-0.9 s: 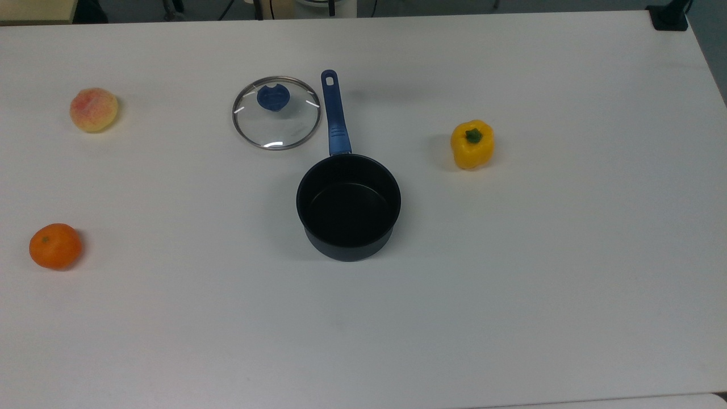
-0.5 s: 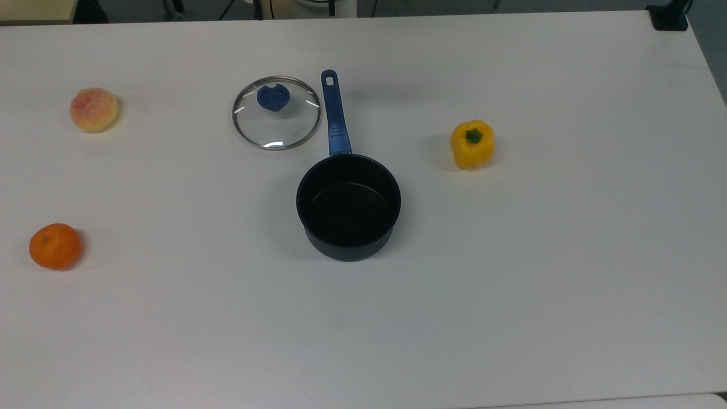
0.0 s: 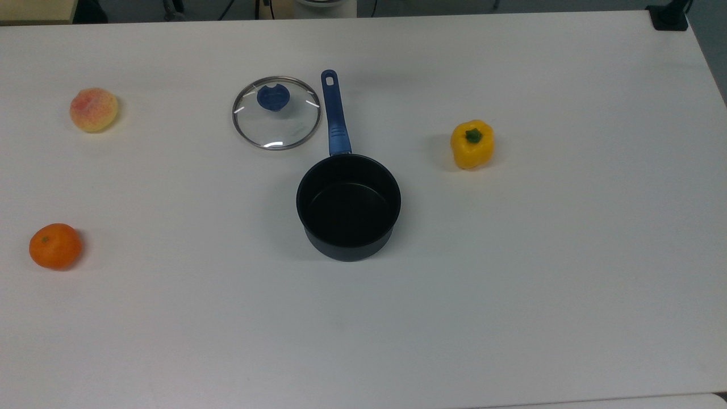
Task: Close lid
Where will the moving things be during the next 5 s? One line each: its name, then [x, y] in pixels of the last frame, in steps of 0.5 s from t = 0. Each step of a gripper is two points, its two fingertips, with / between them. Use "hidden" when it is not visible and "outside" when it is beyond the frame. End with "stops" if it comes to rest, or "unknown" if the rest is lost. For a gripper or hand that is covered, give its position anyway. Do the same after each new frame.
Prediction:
glass lid with blue knob: [276, 112] [276, 112] [276, 112] [276, 112] [276, 112] [278, 112] [270, 105] [242, 76] [252, 74] [318, 127] [332, 162]
black two-finger robot gripper: outside outside [263, 40]/[316, 27] [240, 73]/[292, 66] [247, 96]/[298, 89] [257, 107]/[298, 100] [250, 101]/[287, 96] [218, 69]/[260, 64] [226, 65]/[271, 59] [293, 119]/[338, 112] [310, 156]/[353, 147]

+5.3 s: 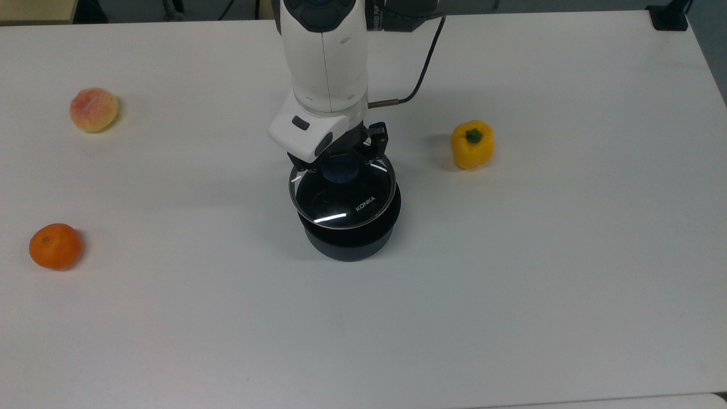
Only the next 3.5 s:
glass lid with blue knob: [342, 186] [344, 195] [345, 197] stops
black two-finger robot gripper: [321, 181]/[363, 170] [324, 189]/[365, 178] [325, 191]/[366, 181] [327, 195]/[368, 185] [326, 197]/[367, 188] [309, 162]/[362, 157] [289, 118]/[357, 116] outside

